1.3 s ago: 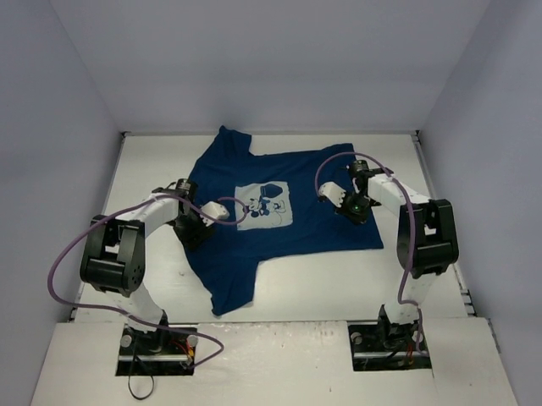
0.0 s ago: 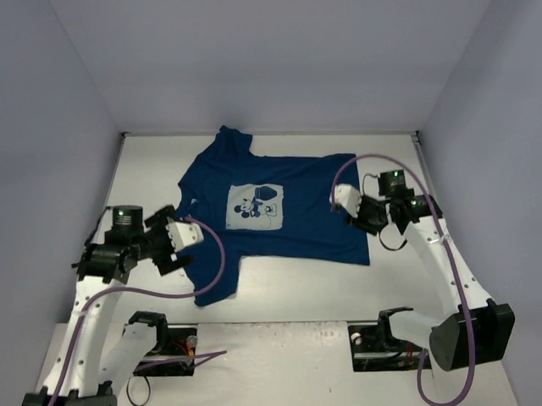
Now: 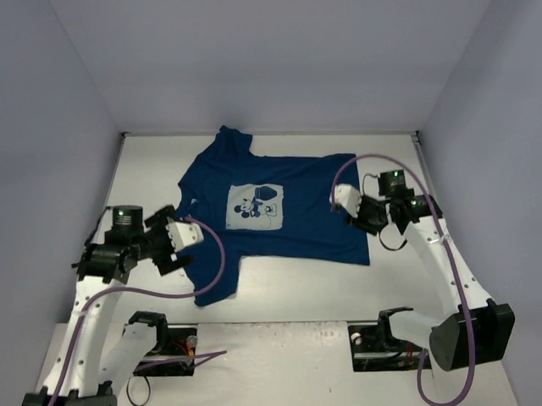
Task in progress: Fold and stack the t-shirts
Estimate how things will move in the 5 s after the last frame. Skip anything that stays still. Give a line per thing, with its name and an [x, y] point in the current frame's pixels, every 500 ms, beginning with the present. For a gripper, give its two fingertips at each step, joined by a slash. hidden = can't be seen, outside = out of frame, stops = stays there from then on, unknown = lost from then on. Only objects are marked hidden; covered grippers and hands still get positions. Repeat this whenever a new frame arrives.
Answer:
dark blue printed t-shirt: [263, 211] [263, 211] [263, 211] [263, 211] [263, 211] [263, 211] [263, 211] [263, 211] [263, 211] [262, 210] [263, 200]
robot's left gripper: [172, 224]/[184, 256] [195, 275]/[179, 305] [192, 249]/[182, 276] [179, 243]/[172, 267] [179, 243]/[174, 256] [182, 251]/[178, 261] [181, 251]/[180, 255] [181, 251]/[180, 255] [181, 251]/[179, 254] [180, 247]/[179, 249] [180, 232]/[180, 234]
robot's right gripper: [357, 225]/[360, 214] [361, 255]/[360, 241] [358, 255]/[356, 243] [355, 255]/[353, 242] [355, 254]/[352, 242] [356, 254]/[352, 240] [358, 258]/[354, 245] [360, 271]/[356, 258] [360, 263]/[358, 257] [360, 258]/[359, 257] [365, 231]/[365, 229]

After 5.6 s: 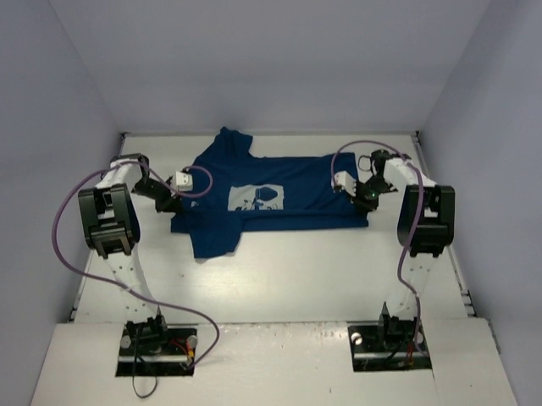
robot's left gripper: [182, 211]/[182, 212] [176, 196]/[179, 211] [183, 218]/[184, 240] [192, 237]/[188, 259] [194, 240]/[190, 255] [194, 251]/[188, 268] [196, 249]/[190, 267] [197, 244]/[192, 259] [209, 240]/[205, 252] [206, 251]/[205, 254] [200, 221]/[200, 223]
robot's right gripper: [358, 214]/[358, 213] [358, 210]/[361, 196] [314, 220]/[313, 207] [256, 239]/[251, 228] [238, 247]/[233, 240] [233, 253]/[226, 245] [228, 250]/[224, 246] [230, 249]/[228, 247] [228, 241]/[227, 240] [230, 239]/[229, 237] [224, 203]/[224, 201]

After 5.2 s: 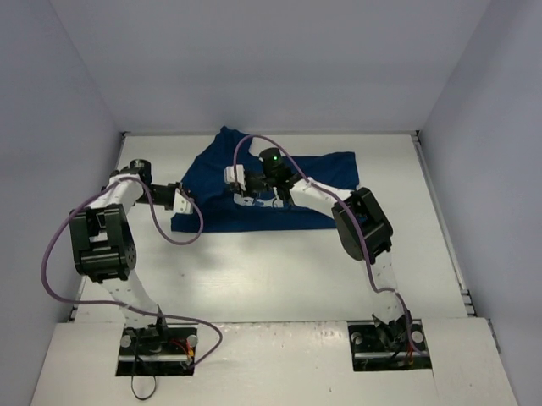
dark blue printed t-shirt: [265, 189] [265, 189] [265, 189] [265, 189] [265, 189] [265, 189] [265, 190] [266, 194] [269, 198] [272, 202] [272, 202]
robot's left gripper: [198, 199]/[198, 201] [200, 187]/[199, 189] [196, 159]/[196, 183] [167, 126]/[192, 144] [173, 207]/[203, 206] [181, 222]/[210, 217] [182, 227]/[210, 220] [177, 250]/[207, 241] [183, 205]/[210, 217] [209, 219]/[209, 221] [210, 236]/[209, 238]
robot's right gripper: [226, 192]/[226, 190] [228, 182]/[228, 180] [239, 173]/[242, 163] [323, 156]/[325, 153] [347, 207]/[348, 206] [344, 215]/[345, 213] [345, 214]/[345, 213] [352, 231]/[353, 230] [348, 204]/[348, 202] [349, 218]/[349, 216] [352, 221]/[352, 219]

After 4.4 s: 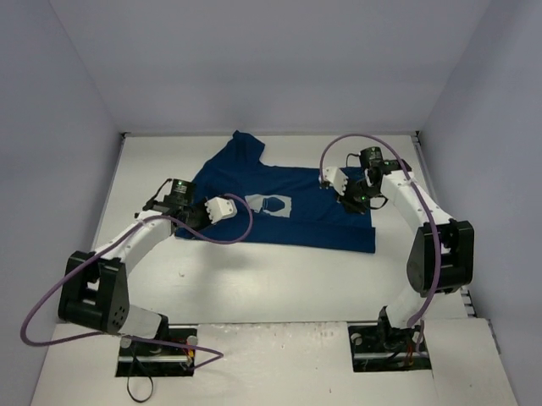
robot's left gripper: [205, 223]/[206, 226] [210, 232]/[210, 235] [209, 250]/[209, 253] [219, 185]/[221, 201] [209, 134]/[227, 135] [215, 126]/[230, 121] [212, 142]/[226, 138] [176, 152]/[191, 148] [183, 170]/[197, 166] [183, 173]/[198, 169] [200, 169]/[213, 166]
robot's right gripper: [346, 212]/[347, 210] [351, 221]/[351, 220] [353, 222]/[354, 220] [356, 193]/[357, 191] [355, 171]/[358, 170] [367, 177]/[371, 176] [367, 179]/[373, 178] [363, 179]/[373, 179] [358, 171]/[370, 171] [351, 171]/[352, 170] [351, 171]/[352, 171]

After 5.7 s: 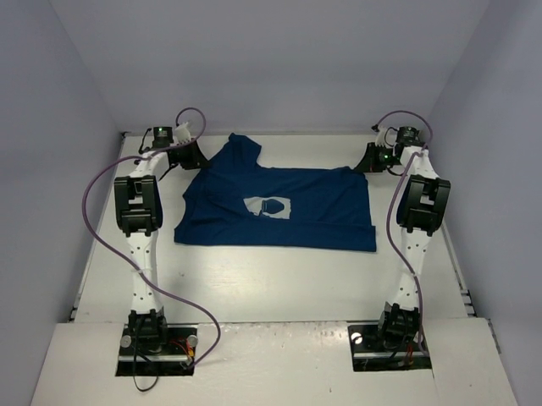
dark blue printed t-shirt: [272, 203] [271, 201] [272, 198] [272, 211] stops
robot's left gripper: [210, 166]/[212, 166] [205, 162]/[207, 162] [201, 157]/[202, 158] [198, 194]/[199, 195] [194, 201]/[196, 202] [183, 199]/[196, 214] [174, 136]/[195, 144] [196, 175]/[215, 172] [199, 174]/[216, 171] [209, 175]/[219, 173] [213, 176]/[220, 175]
robot's right gripper: [354, 172]/[355, 172] [356, 164]/[357, 164] [362, 158]/[363, 158] [368, 194]/[369, 194] [369, 201]/[370, 200] [367, 206]/[375, 201] [350, 156]/[356, 150] [260, 180]/[266, 178] [252, 176]/[259, 177] [246, 177]/[252, 178] [242, 181]/[246, 182]

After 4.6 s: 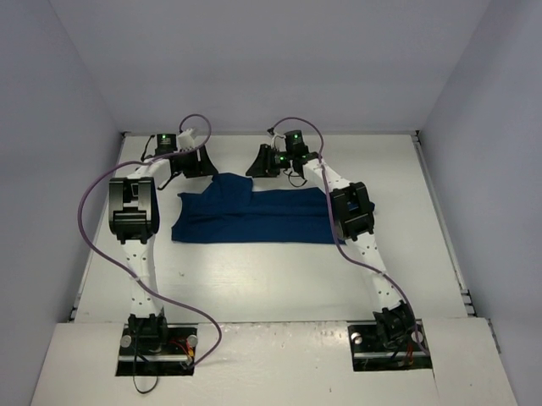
robot's left gripper: [209, 175]/[219, 173] [214, 177]/[220, 176] [217, 177]/[218, 177] [212, 168]/[213, 168] [213, 216]/[214, 216] [216, 233]/[217, 234] [223, 244]/[224, 245] [226, 248]/[227, 249] [225, 223]/[226, 224] [224, 203]/[225, 204] [217, 196]/[228, 207]
robot's right gripper: [245, 177]/[251, 178] [242, 181]/[245, 182] [243, 185]/[244, 185] [240, 180]/[240, 180] [244, 210]/[245, 210] [248, 218]/[249, 217] [257, 232]/[258, 231] [258, 232]/[259, 231] [255, 218]/[256, 217] [261, 216]/[262, 216] [259, 206]/[264, 201]

